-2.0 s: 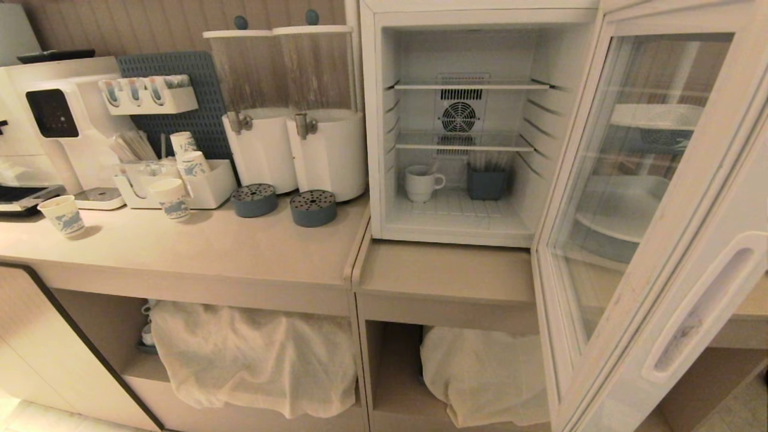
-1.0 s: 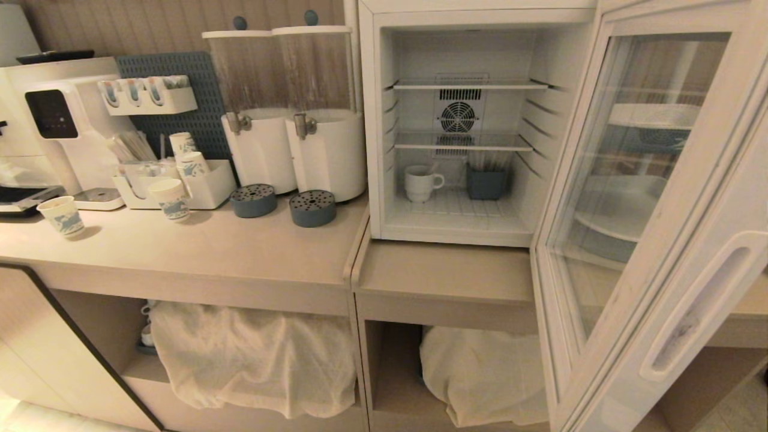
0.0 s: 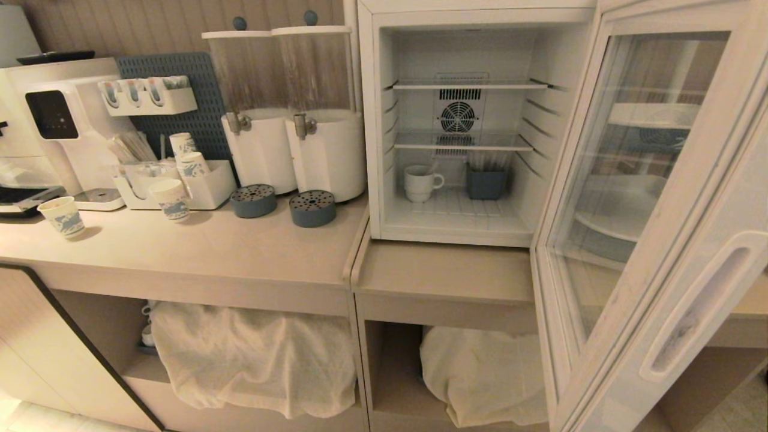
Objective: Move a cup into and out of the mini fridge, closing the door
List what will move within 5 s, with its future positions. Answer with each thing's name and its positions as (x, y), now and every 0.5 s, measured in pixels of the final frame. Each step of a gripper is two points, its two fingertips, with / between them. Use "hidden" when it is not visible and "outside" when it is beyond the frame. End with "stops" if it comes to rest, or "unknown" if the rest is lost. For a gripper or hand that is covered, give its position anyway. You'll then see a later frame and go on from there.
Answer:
glass mini fridge door: (652, 206) (652, 206) (652, 206) (652, 206) (652, 206) (635, 200) (554, 178) (503, 157) (489, 139) (480, 127) (480, 127)
robot's right gripper: outside outside (757, 289)/(757, 290) (728, 256)/(727, 256) (695, 272)/(694, 271) (642, 262)/(641, 262) (557, 229)/(558, 229) (494, 183)/(495, 183) (458, 168)/(459, 168) (467, 166)/(469, 166) (505, 164)/(506, 164)

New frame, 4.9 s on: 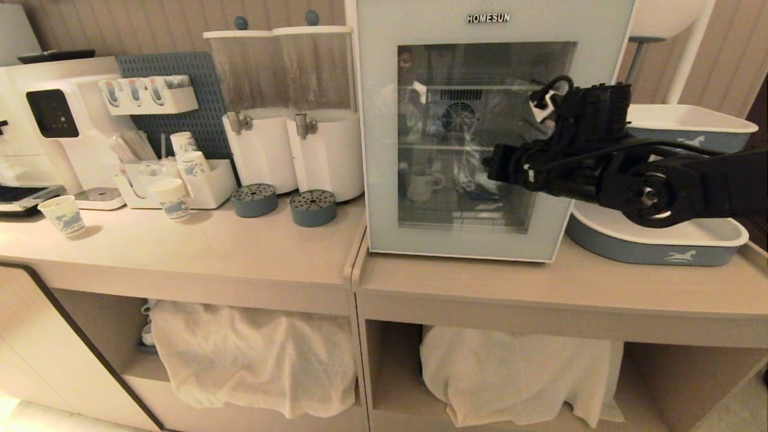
glass mini fridge door: (480, 127) (480, 127) (480, 127) (480, 127) (480, 127) (480, 127) (480, 127) (480, 127) (480, 127) (484, 130) (494, 136)
robot's right gripper: (496, 167)/(497, 167) (600, 148)/(601, 148) (766, 171)/(767, 172) (664, 193)/(664, 193) outside outside outside stops

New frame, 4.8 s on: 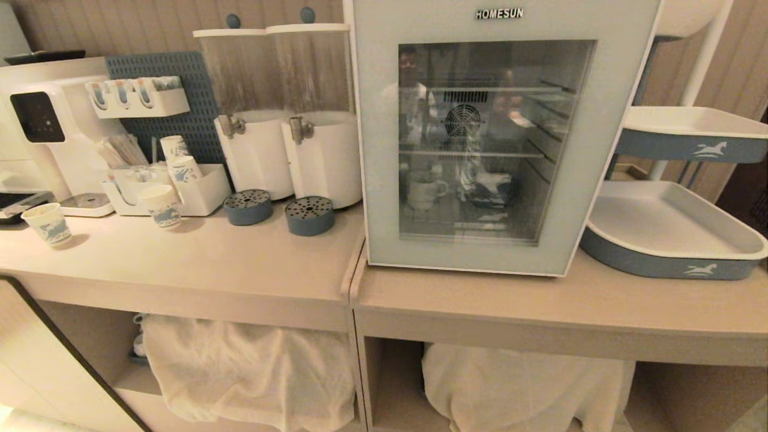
glass mini fridge door: (490, 133) (502, 140) stops

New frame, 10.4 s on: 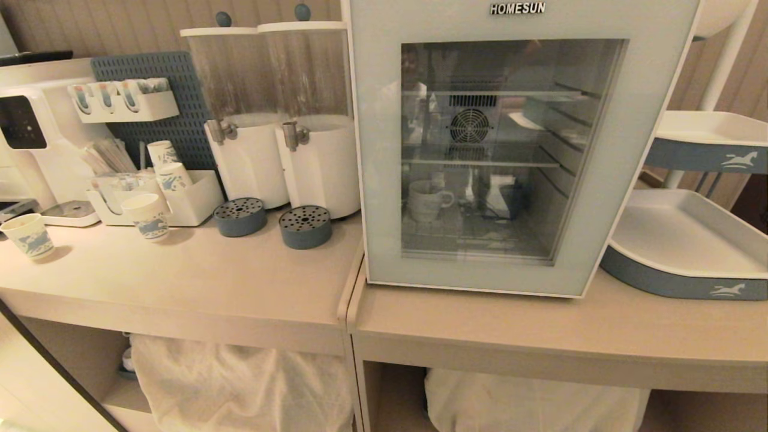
robot's left gripper: outside outside (69, 248)/(70, 249) (235, 152)/(236, 152) (284, 169)/(288, 172) (341, 174)/(344, 184) (347, 173)/(356, 190) (347, 177)/(362, 196) (366, 187)/(382, 205) (376, 176)/(393, 193) (376, 173)/(394, 187)

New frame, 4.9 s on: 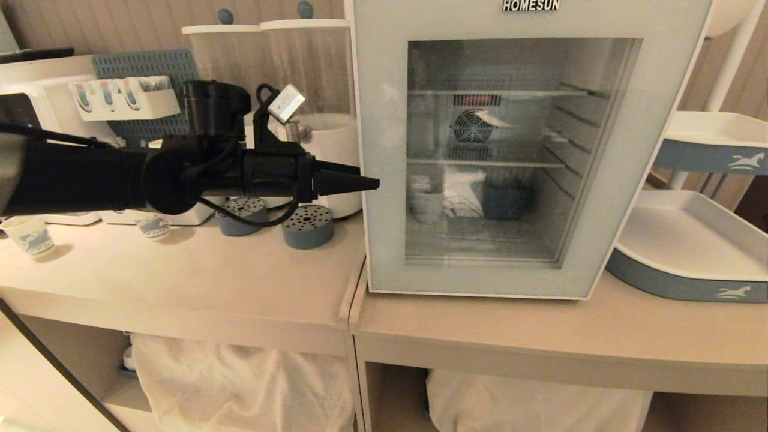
glass mini fridge door: (511, 143) (515, 145) (541, 154) (562, 168) (574, 173) (574, 173) (575, 173) (579, 174) (632, 198) (689, 221) (696, 228)
robot's left gripper: (376, 172)/(394, 186) (379, 190)/(395, 207) (413, 213)/(438, 244) (443, 212)/(494, 266) (504, 247)/(642, 371) (452, 262)/(544, 385) (442, 242)/(517, 339) (479, 247)/(548, 332) (548, 271)/(666, 390) (747, 416)/outside outside

